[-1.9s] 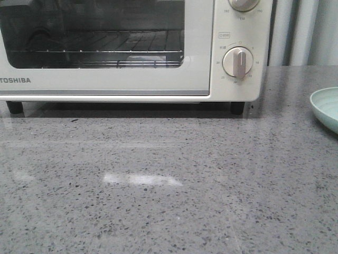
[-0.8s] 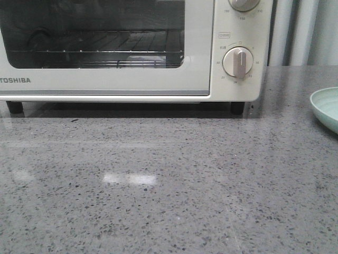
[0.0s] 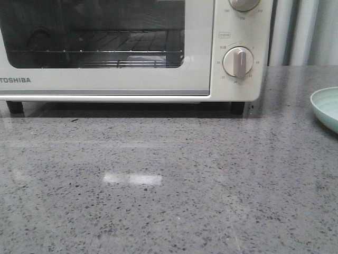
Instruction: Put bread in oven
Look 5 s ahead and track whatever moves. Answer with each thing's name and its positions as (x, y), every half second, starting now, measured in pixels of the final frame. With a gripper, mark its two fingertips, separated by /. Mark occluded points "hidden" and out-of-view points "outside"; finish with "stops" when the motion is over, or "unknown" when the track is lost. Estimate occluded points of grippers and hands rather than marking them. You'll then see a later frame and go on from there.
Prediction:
oven door with glass window: (105, 47) (105, 47) (105, 47) (105, 47) (104, 48) (106, 134) stops
golden croissant bread: hidden hidden hidden hidden hidden hidden hidden hidden hidden (323, 58) (266, 41)

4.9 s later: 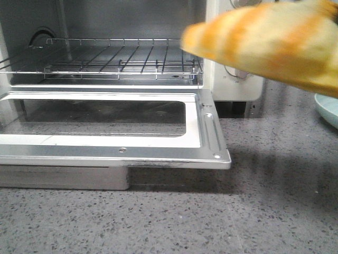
golden croissant bread: (288, 45) (177, 28) (132, 19) (125, 38) (124, 41) (124, 44) stops
black robot gripper: outside (207, 8)/(212, 11) (154, 5)/(161, 7) (125, 37)/(139, 32) (119, 36)/(138, 31) (115, 32)/(137, 29) outside outside outside outside outside

